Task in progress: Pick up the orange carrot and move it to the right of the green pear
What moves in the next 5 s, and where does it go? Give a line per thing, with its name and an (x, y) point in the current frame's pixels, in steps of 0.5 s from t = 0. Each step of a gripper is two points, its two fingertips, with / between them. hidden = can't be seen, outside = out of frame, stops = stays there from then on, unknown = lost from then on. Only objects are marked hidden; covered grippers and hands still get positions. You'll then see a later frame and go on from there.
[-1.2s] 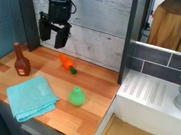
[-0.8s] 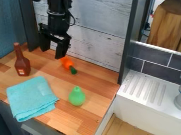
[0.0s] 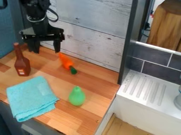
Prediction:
orange toy carrot: (68, 64) (68, 64) (68, 64) (68, 64) (70, 64) (68, 66) (66, 61) (64, 57) (63, 62) (58, 67) (61, 67)
black robot gripper: (36, 52)/(57, 52) (41, 57)/(61, 54) (47, 62)/(64, 56) (55, 65)/(71, 58) (62, 70)/(77, 63) (63, 73)/(74, 68) (61, 69)/(73, 65) (60, 66)/(74, 62) (58, 71)/(72, 67) (52, 76)/(67, 73) (53, 74)/(68, 74)

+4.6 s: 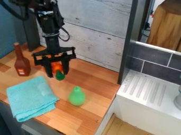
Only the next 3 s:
orange toy carrot: (57, 68) (63, 68) (75, 75) (87, 81) (94, 88) (94, 94) (95, 101)
black robot gripper: (51, 77)/(66, 74) (55, 75)/(71, 76) (66, 81)/(82, 83) (77, 87)/(93, 90) (84, 93)/(100, 97) (85, 99)/(100, 103) (86, 105)/(101, 109)

